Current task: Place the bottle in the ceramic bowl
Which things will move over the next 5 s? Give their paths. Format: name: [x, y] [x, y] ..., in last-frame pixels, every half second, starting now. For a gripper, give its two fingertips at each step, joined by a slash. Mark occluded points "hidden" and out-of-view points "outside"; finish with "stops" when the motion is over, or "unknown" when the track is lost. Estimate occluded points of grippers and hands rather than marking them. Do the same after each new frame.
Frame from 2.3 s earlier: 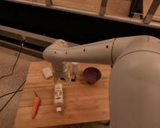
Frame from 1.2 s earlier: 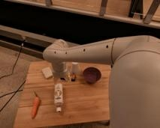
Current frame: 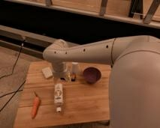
clear bottle with white label: [59, 97] [59, 97] [59, 97] [59, 97] [59, 97] [58, 93] [60, 88] [65, 79] [72, 70] [79, 63] [86, 63]
robot's right gripper: [55, 85]/[71, 83] [53, 88]/[69, 85] [52, 92]/[67, 88] [50, 94]/[64, 91] [52, 96]/[64, 93] [57, 92]/[59, 91] [58, 87]/[59, 86] [66, 80]/[67, 79] [72, 70]/[73, 70] [78, 65]/[79, 65] [88, 67]/[89, 67]

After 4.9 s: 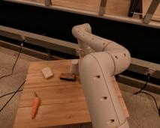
robot's right gripper: [87, 66]/[88, 66] [89, 68]/[90, 68] [88, 69]/[89, 69] [91, 68]/[92, 68] [92, 68]/[93, 68] [91, 66]/[92, 66] [91, 66]/[92, 66] [90, 69]/[91, 69] [85, 71]/[94, 68] [82, 72]/[96, 67] [82, 71]/[96, 67]

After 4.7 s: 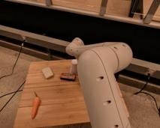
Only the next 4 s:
robot's right gripper: [82, 71]/[96, 67] [82, 71]/[96, 67] [79, 68]/[94, 65] [72, 68]/[87, 63] [64, 69]/[80, 64] [62, 70]/[79, 64] stops

